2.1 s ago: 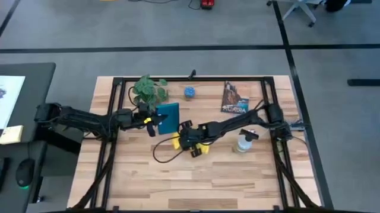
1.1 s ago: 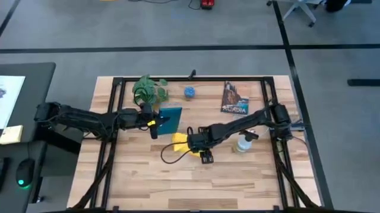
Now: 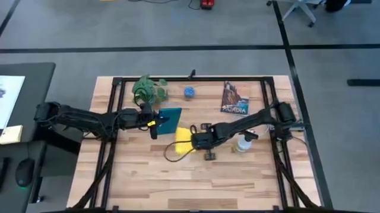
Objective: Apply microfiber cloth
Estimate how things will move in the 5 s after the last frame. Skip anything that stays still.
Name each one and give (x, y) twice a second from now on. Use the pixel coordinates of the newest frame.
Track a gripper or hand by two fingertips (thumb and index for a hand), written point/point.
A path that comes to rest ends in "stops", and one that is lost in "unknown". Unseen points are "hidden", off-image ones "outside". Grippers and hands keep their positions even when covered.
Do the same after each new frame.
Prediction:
tablet with teal back: (169, 121) (169, 121) (170, 121) (170, 121) (171, 121) (180, 132) (188, 140) (188, 143) (186, 146) (186, 151) (183, 144)
yellow microfiber cloth: (187, 141) (192, 144) (192, 144) (192, 144) (192, 144) (192, 144) (192, 148) (192, 150) (191, 150) (191, 151) (187, 145)
left gripper: (170, 118)/(167, 121) (170, 118)/(167, 121) (170, 118)/(167, 121) (171, 118)/(168, 122) (172, 119)/(169, 122) (182, 132)/(180, 131) (189, 141)/(188, 138) (188, 145)/(188, 141) (179, 145)/(179, 141) (166, 146)/(166, 141) (164, 138)/(166, 132)
right gripper: (191, 142)/(191, 139) (193, 145)/(192, 141) (192, 141)/(191, 136) (192, 138)/(191, 131) (194, 132)/(194, 124) (206, 134)/(206, 126) (211, 136)/(212, 128) (211, 136)/(212, 128) (205, 142)/(205, 135) (195, 152)/(194, 146) (193, 147)/(192, 141)

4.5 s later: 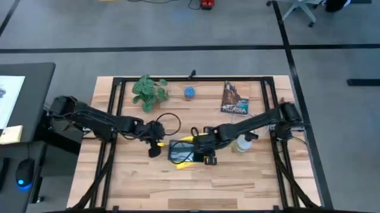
tablet with teal back: (186, 151) (183, 144) (180, 137) (179, 134) stops
yellow microfiber cloth: (191, 151) (187, 145) (184, 139) (182, 136) stops
clear spray bottle: (244, 142) (244, 142) (244, 142) (244, 142) (244, 142) (244, 142) (244, 142) (245, 144) (246, 147) (248, 150) (250, 154)
left gripper: (166, 146)/(166, 141) (164, 138)/(166, 132) (163, 130)/(166, 124) (159, 125)/(161, 119) (155, 122)/(154, 116) (152, 117)/(150, 110) (155, 115)/(153, 109) (156, 114)/(154, 108) (155, 115)/(153, 108) (153, 117)/(151, 110) (151, 119)/(149, 112)
right gripper: (195, 152)/(194, 146) (193, 147)/(192, 141) (191, 143)/(191, 136) (197, 133)/(198, 126) (210, 120)/(211, 113) (221, 109)/(224, 103) (225, 110)/(227, 105) (225, 118)/(226, 113) (227, 125)/(227, 120) (231, 131)/(230, 126) (234, 136)/(233, 131)

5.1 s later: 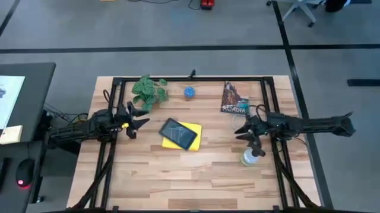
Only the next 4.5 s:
human hand: outside outside outside outside (37, 192)/(11, 180) (36, 189)/(12, 177) (34, 184)/(15, 172) (33, 179)/(18, 166) stops

